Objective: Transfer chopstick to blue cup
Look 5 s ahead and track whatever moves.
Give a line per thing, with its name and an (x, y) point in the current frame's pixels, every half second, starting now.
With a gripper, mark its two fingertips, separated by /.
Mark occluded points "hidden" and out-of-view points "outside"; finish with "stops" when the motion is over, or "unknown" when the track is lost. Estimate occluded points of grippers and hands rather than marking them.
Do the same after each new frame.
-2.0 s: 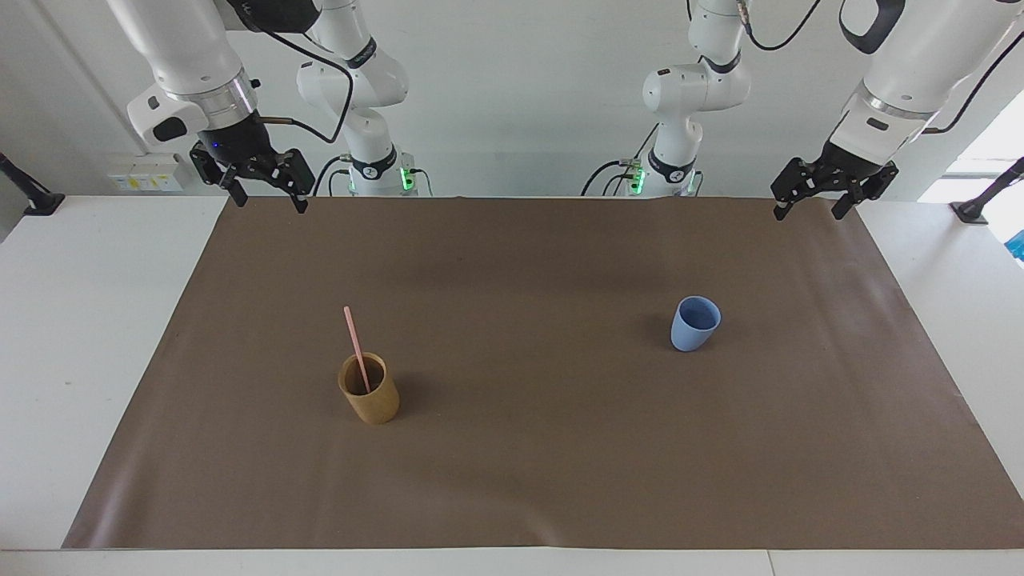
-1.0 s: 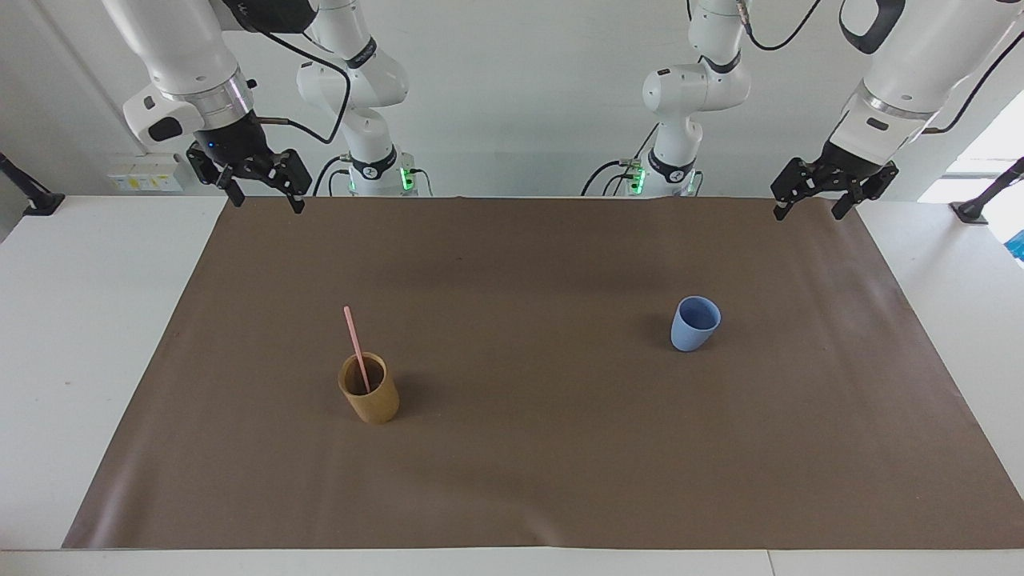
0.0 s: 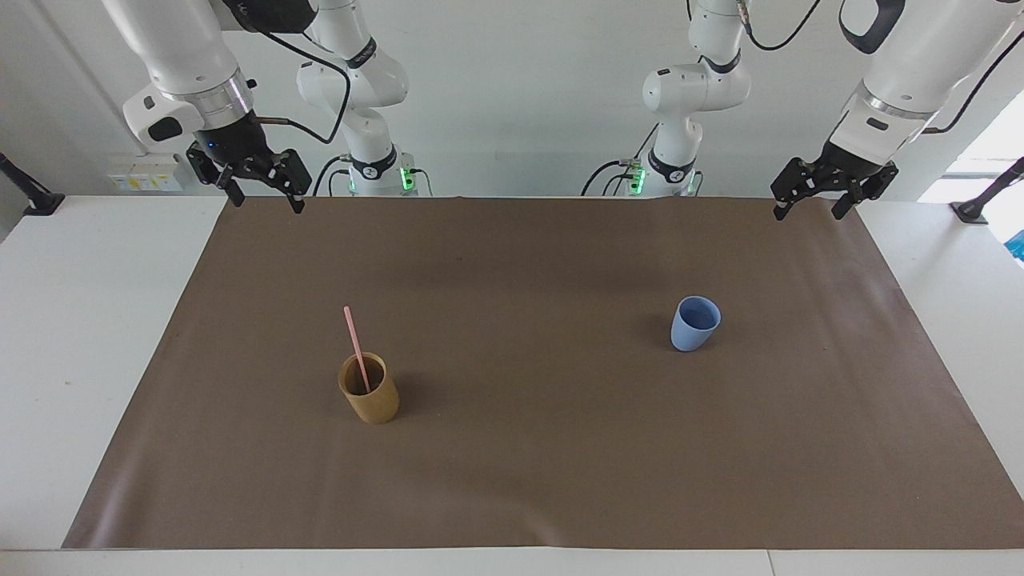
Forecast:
robot's left gripper: (782, 216)/(837, 214) (782, 216)/(837, 214) (782, 216)/(837, 214) (782, 216)/(837, 214) (782, 216)/(837, 214) (782, 216)/(837, 214) (782, 216)/(837, 214) (782, 217)/(837, 215) (755, 282)/(803, 280) (699, 324)/(742, 320) (695, 325)/(734, 321)

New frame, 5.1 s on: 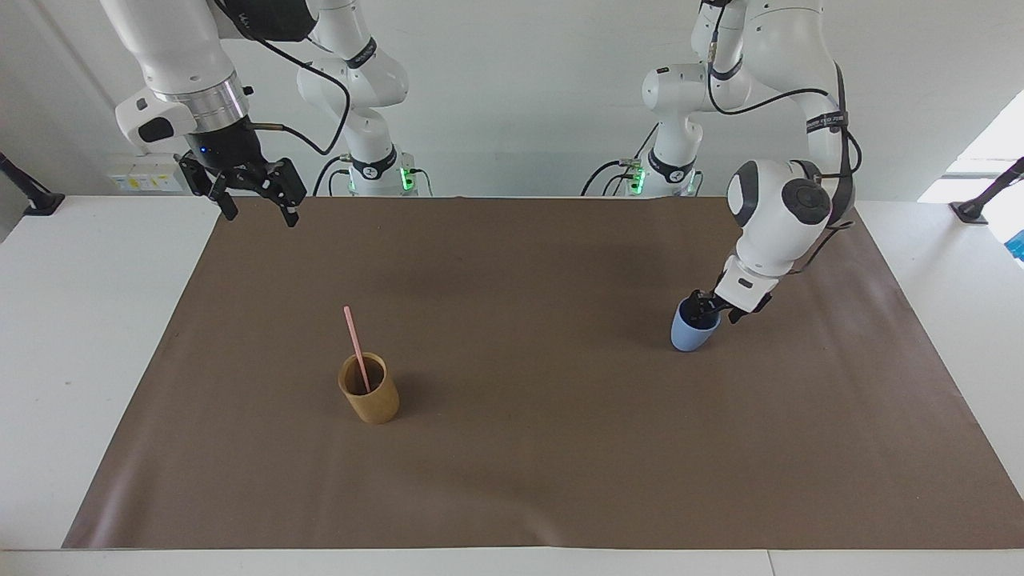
blue cup: (694, 323) (691, 328) (631, 329) (550, 326) (528, 334) stops
pink chopstick: (360, 358) (360, 358) (360, 358) (360, 358) (360, 358) (360, 358) (360, 359) (359, 360) (353, 353) (351, 338) (362, 304)
robot's left gripper: (695, 325)/(733, 322) (713, 330)/(715, 330) (645, 332)/(648, 333) (561, 327)/(563, 327) (545, 337)/(547, 337) (530, 338)/(561, 340) (590, 312)/(641, 311) (708, 269)/(763, 271) (778, 221)/(834, 225) (780, 210)/(838, 213) (776, 204)/(832, 209)
robot's right gripper: (235, 216)/(292, 222) (236, 217)/(293, 223) (236, 218)/(294, 224) (234, 222)/(291, 228) (260, 242)/(318, 245) (290, 291)/(345, 291) (311, 322)/(365, 310) (329, 325)/(353, 318) (339, 328)/(344, 326) (340, 310)/(345, 308) (332, 254)/(338, 252)

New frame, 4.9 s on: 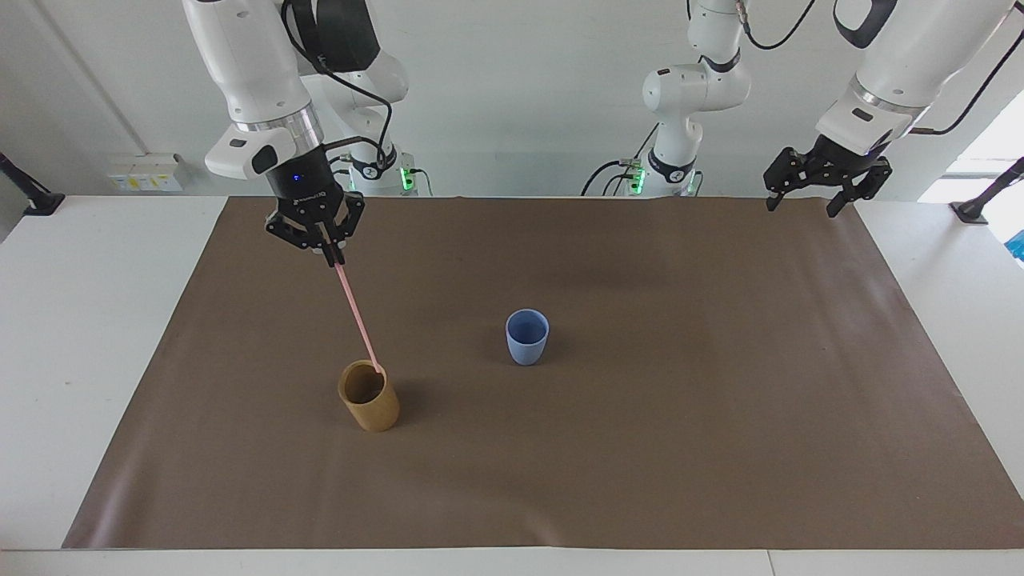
pink chopstick: (354, 307) (384, 296) (455, 283) (498, 272) (517, 267) (528, 270) (526, 281) (519, 296) (517, 309) stops
robot's right gripper: (334, 264)/(340, 262) (361, 251)/(367, 250) (445, 238)/(450, 238) (491, 230)/(496, 231) (521, 226)/(526, 226) (517, 232)/(522, 232) (517, 246)/(521, 246) (509, 251)/(526, 253) (492, 248)/(529, 252) (370, 246)/(422, 252) (274, 224)/(327, 231)

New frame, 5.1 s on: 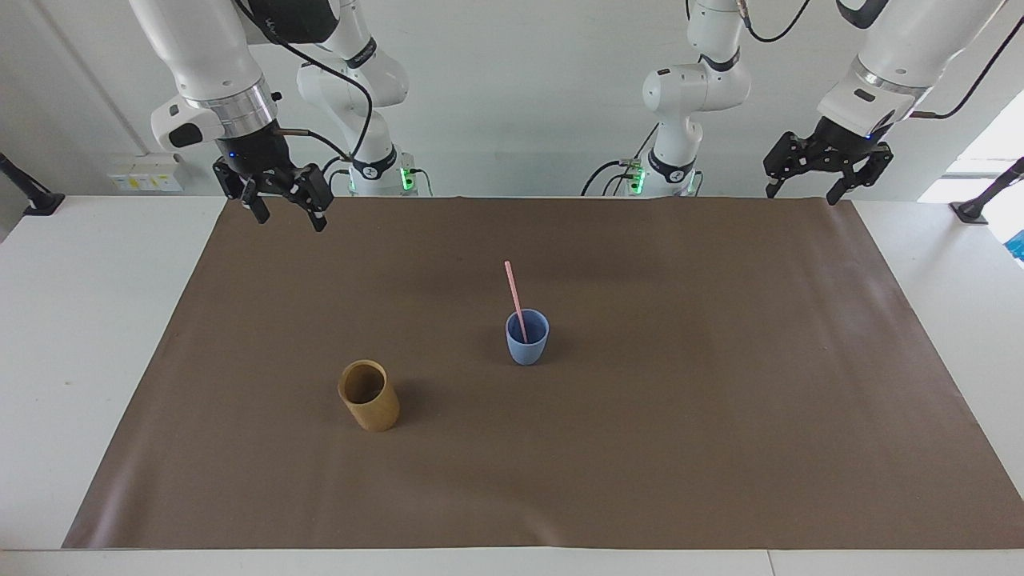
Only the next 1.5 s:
robot's right gripper: (265, 219)/(318, 226) (253, 196)/(308, 206) stops

